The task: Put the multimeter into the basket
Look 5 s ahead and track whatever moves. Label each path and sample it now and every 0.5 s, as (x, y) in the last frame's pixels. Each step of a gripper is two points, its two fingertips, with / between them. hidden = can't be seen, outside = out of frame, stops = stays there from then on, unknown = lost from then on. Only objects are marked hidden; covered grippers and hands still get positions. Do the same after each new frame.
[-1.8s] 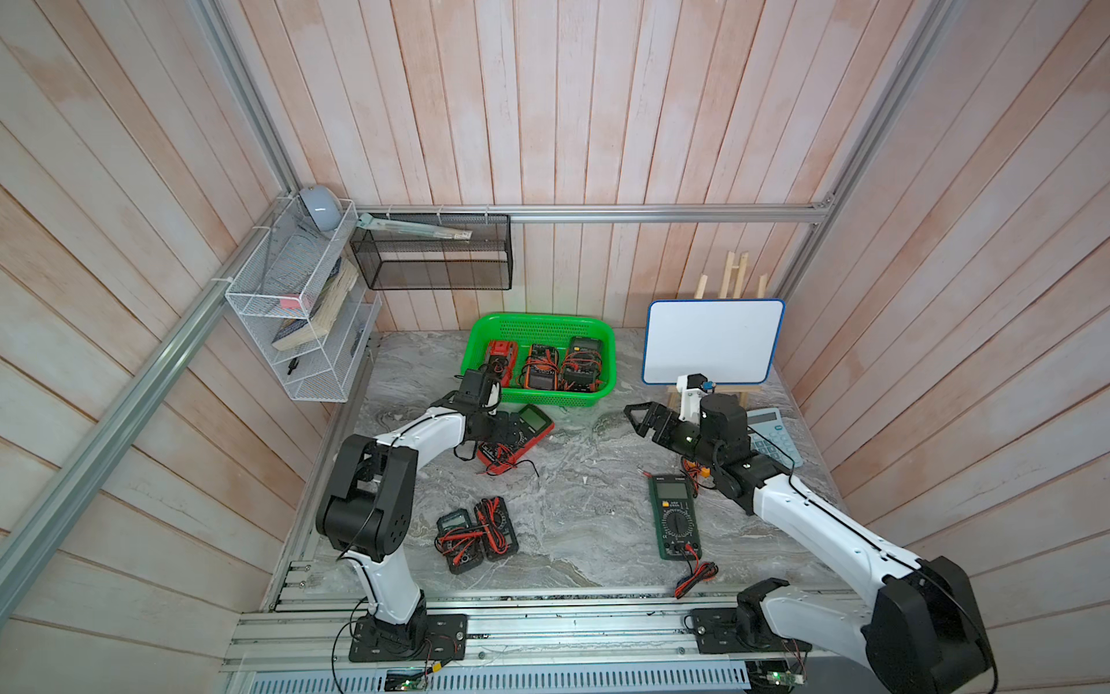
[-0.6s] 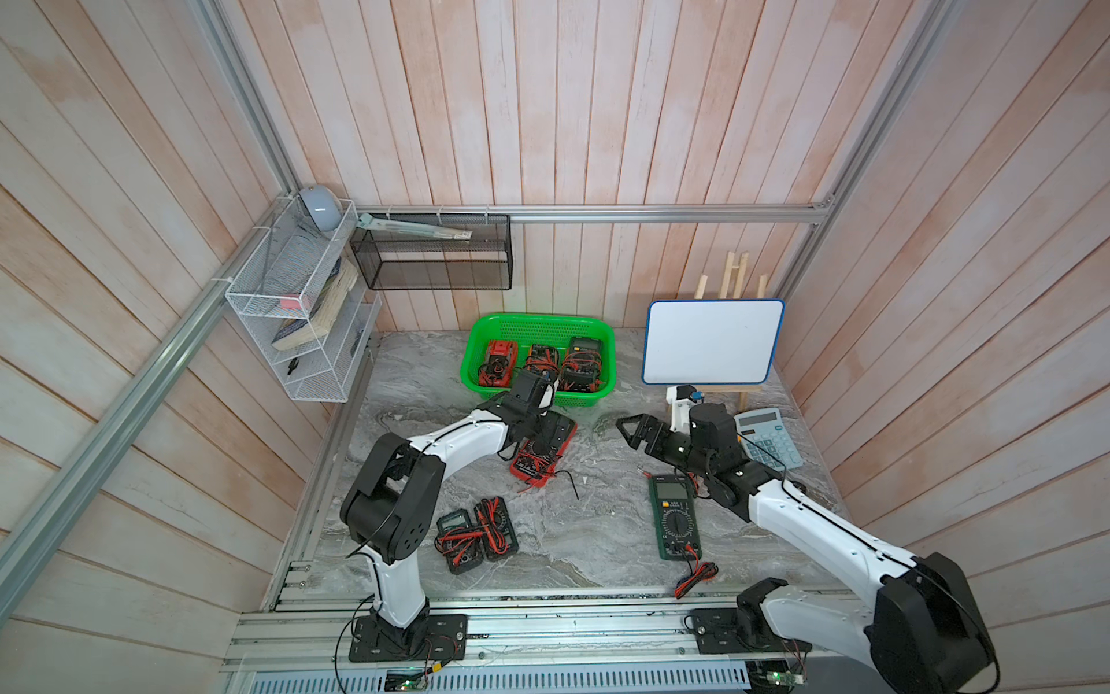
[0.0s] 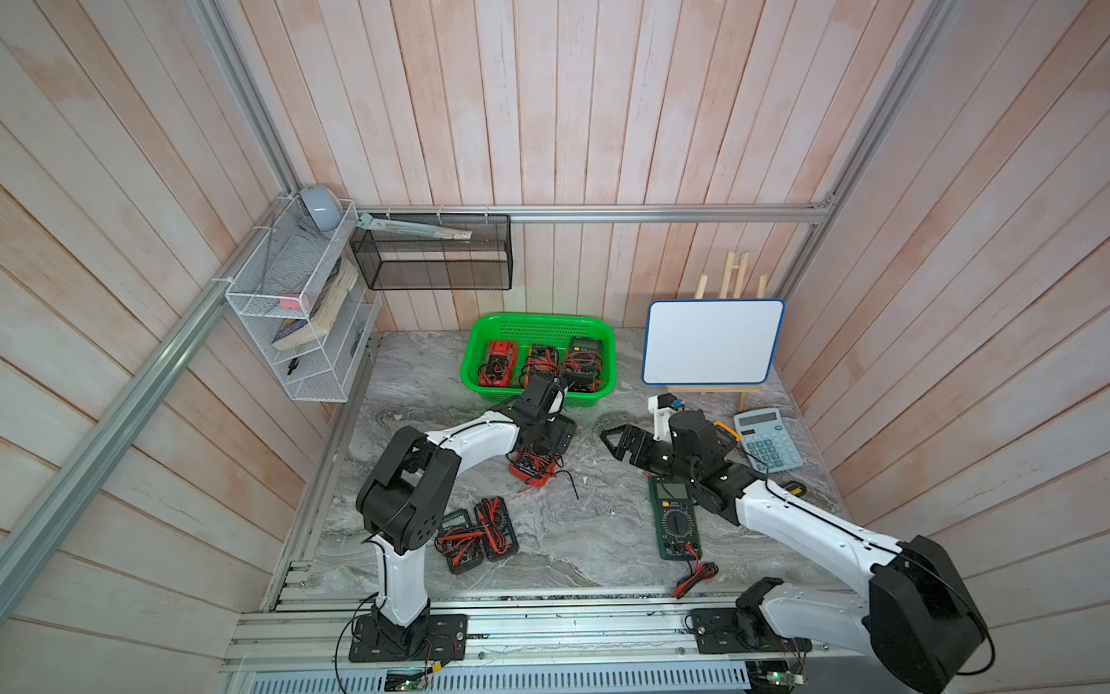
red multimeter: (543, 449) (543, 451) (545, 451) (539, 453) (543, 429) (541, 347) (550, 324) (546, 350) (545, 357) stops
robot's left gripper: (535, 420)/(569, 436) (536, 427)/(570, 444) (538, 430)/(569, 444) (535, 433)/(569, 445) (533, 407)/(570, 417) (523, 331)/(562, 333) (531, 304)/(568, 305) (527, 325)/(561, 326) (525, 342)/(559, 342) stops
robot's right gripper: (602, 434)/(630, 446) (603, 434)/(631, 446) (604, 432)/(632, 445) (605, 427)/(634, 439) (615, 412)/(642, 426) stops

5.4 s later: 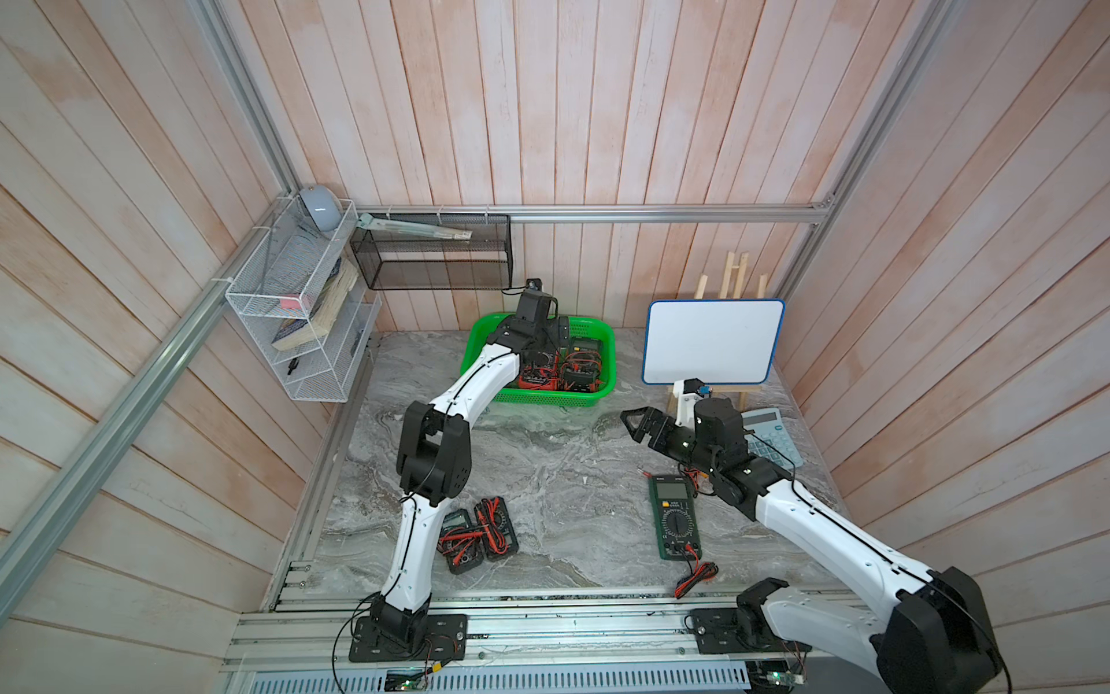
dark green multimeter: (675, 517) (675, 517) (675, 517) (675, 517) (675, 517) (675, 517) (675, 517) (667, 508) (659, 500) (646, 480) (612, 414)
robot's left gripper: (525, 326)/(563, 325) (514, 342)/(554, 343) (500, 354)/(537, 354) (512, 366)/(546, 369) (520, 381)/(553, 386) (535, 409)/(569, 414) (518, 388)/(555, 389) (517, 377)/(555, 376) (514, 389)/(551, 386) (492, 389)/(528, 380) (461, 394)/(497, 379)
robot's right gripper: (623, 414)/(651, 429) (635, 438)/(668, 453) (647, 471)/(683, 486) (652, 478)/(690, 494) (652, 481)/(691, 497) (655, 489)/(695, 505) (655, 499)/(696, 513) (651, 512)/(693, 524) (647, 513)/(685, 520) (627, 477)/(664, 483) (593, 412)/(628, 417)

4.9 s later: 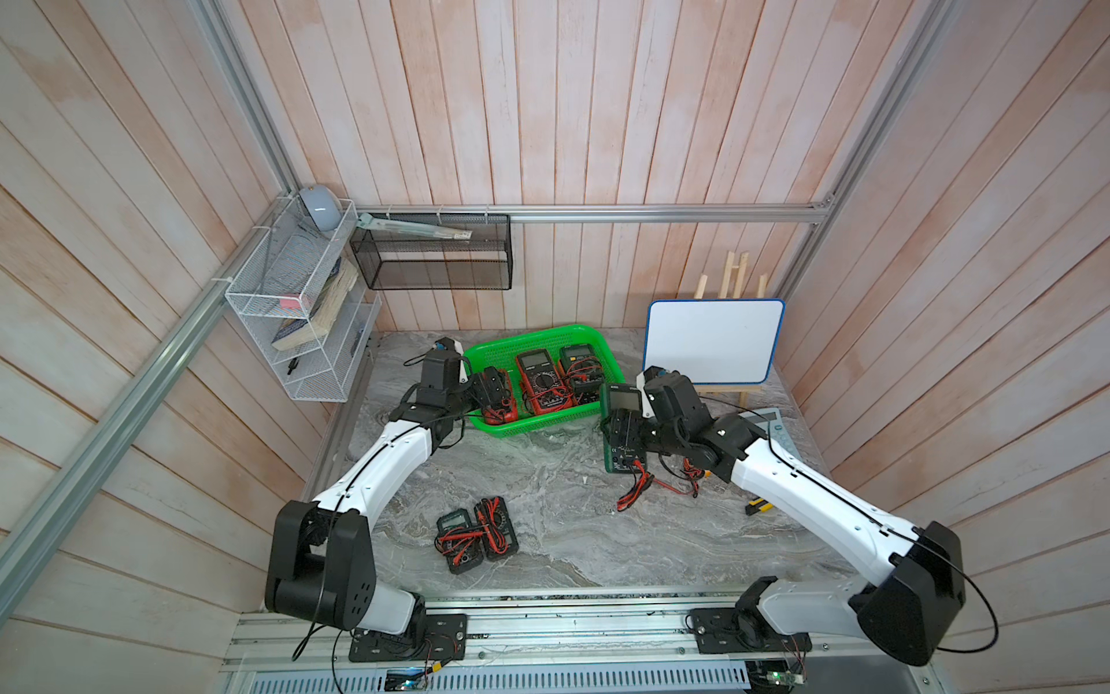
dark green multimeter: (623, 429) (569, 357) (527, 326) (515, 347) (502, 367) (499, 375) stops
robot's left gripper: (467, 391)/(503, 378) (442, 402)/(475, 381) (432, 409)/(465, 387) (430, 413)/(462, 391) (429, 414)/(461, 391) (429, 414)/(461, 391) (429, 410)/(461, 388) (460, 404)/(494, 387) (502, 395)/(539, 386) (540, 396)/(578, 393) (541, 401)/(579, 398)
robot's right gripper: (603, 425)/(638, 431) (549, 355)/(581, 360) (506, 322)/(535, 327) (477, 359)/(507, 359) (481, 370)/(513, 370) (481, 382)/(516, 380) (484, 373)/(521, 369) (556, 371)/(593, 374) (652, 388)/(687, 405) (694, 425)/(727, 451) (696, 441)/(728, 468)

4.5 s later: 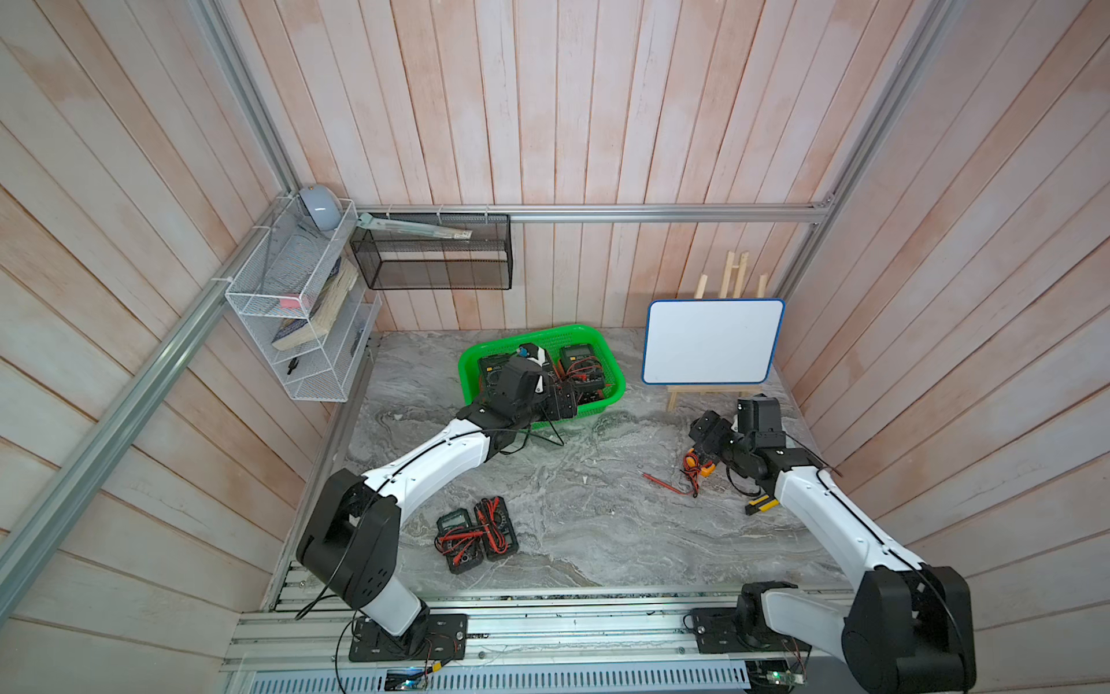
orange multimeter: (709, 451) (709, 451) (709, 451) (707, 451) (701, 446) (679, 426) (645, 389) (623, 335) (611, 293) (597, 288) (566, 302)
robot's left gripper: (540, 396)/(578, 393) (541, 401)/(579, 398) (541, 402)/(579, 399) (538, 409)/(576, 405) (521, 403)/(558, 397) (510, 401)/(547, 393) (491, 392)/(528, 381) (469, 387)/(506, 374) (465, 390)/(501, 376) stops
robot's right gripper: (694, 425)/(727, 451) (696, 441)/(728, 468) (695, 437)/(727, 465) (692, 439)/(723, 466) (687, 443)/(709, 461) (669, 427)/(692, 443) (627, 385)/(651, 396) (606, 337)/(629, 346) (595, 290)/(618, 296) (578, 293)/(601, 296) (548, 306)/(570, 308)

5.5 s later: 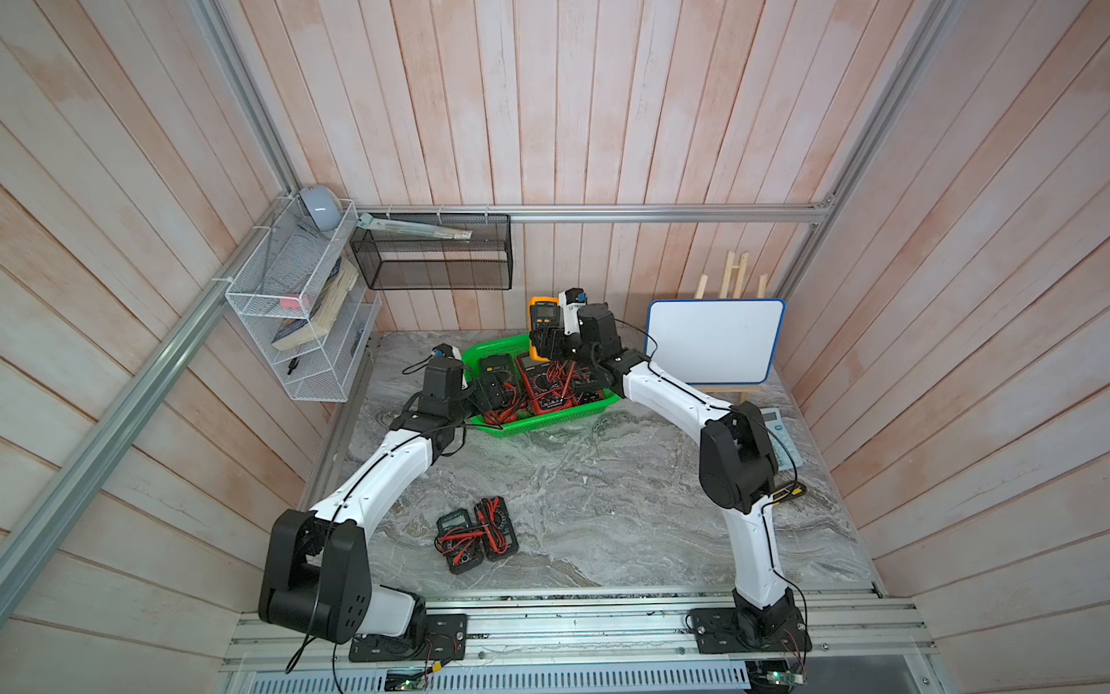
orange multimeter: (545, 328) (541, 354) (537, 363) stops
robot's left gripper: (464, 396)/(501, 382) (465, 396)/(501, 382) (465, 396)/(501, 381) (465, 397)/(501, 382) (461, 404)/(498, 389) (452, 422)/(489, 405) (448, 447)/(485, 428) (453, 458)/(488, 438) (451, 445)/(486, 424) (444, 435)/(478, 413) (444, 432)/(477, 410)
robot's right gripper: (529, 334)/(552, 334) (528, 361)/(551, 358) (521, 370)/(551, 364) (517, 355)/(551, 349) (520, 344)/(556, 339) (535, 354)/(572, 350) (523, 441)/(560, 431) (498, 501)/(534, 480) (485, 546)/(520, 519) (483, 550)/(519, 523) (495, 527)/(530, 506)

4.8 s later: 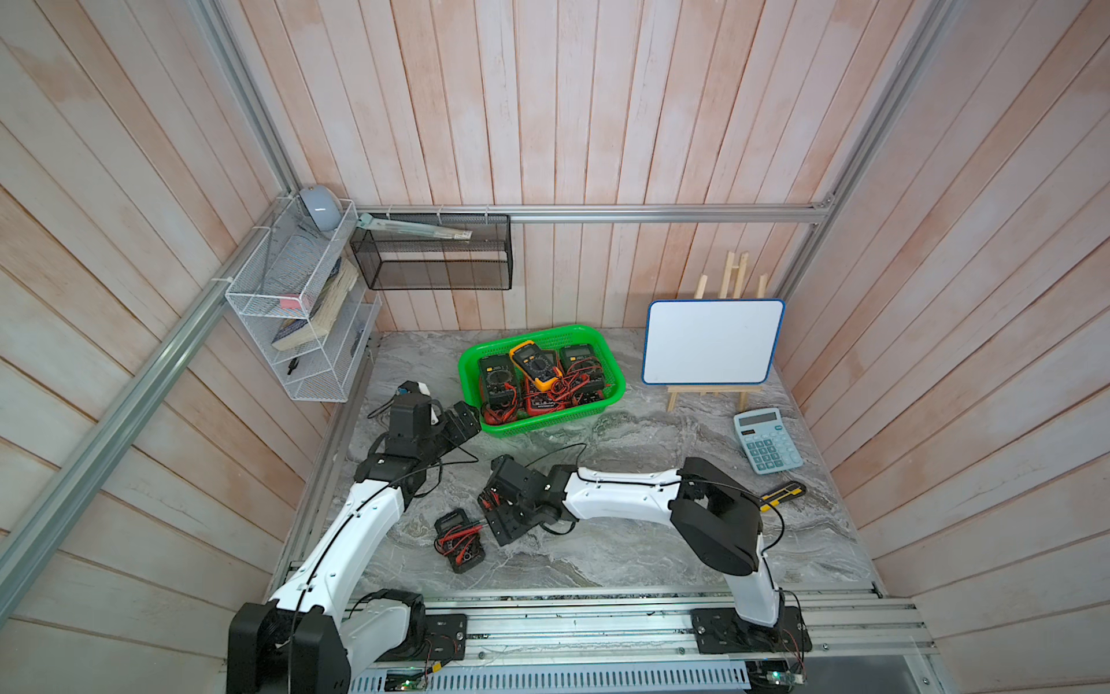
small black multimeter wrapped in red leads: (501, 514) (506, 505) (522, 483) (560, 408) (590, 358) (587, 346) (583, 347) stops
robot's left gripper: (444, 433)/(477, 411) (445, 433)/(478, 412) (446, 431)/(479, 409) (451, 417)/(484, 397) (471, 406)/(505, 391) (471, 407)/(506, 392) (471, 407)/(505, 392) (467, 409)/(502, 393) (455, 440)/(491, 420) (454, 500)/(491, 475) (456, 532)/(492, 503)
robot's right gripper: (493, 530)/(529, 508) (500, 520)/(526, 504) (512, 503)/(539, 488) (553, 423)/(581, 417) (588, 350)/(614, 352) (575, 349)/(600, 350) (571, 354)/(597, 354) (565, 354)/(594, 354) (554, 362)/(585, 360) (530, 417)/(562, 412) (523, 457)/(555, 449)

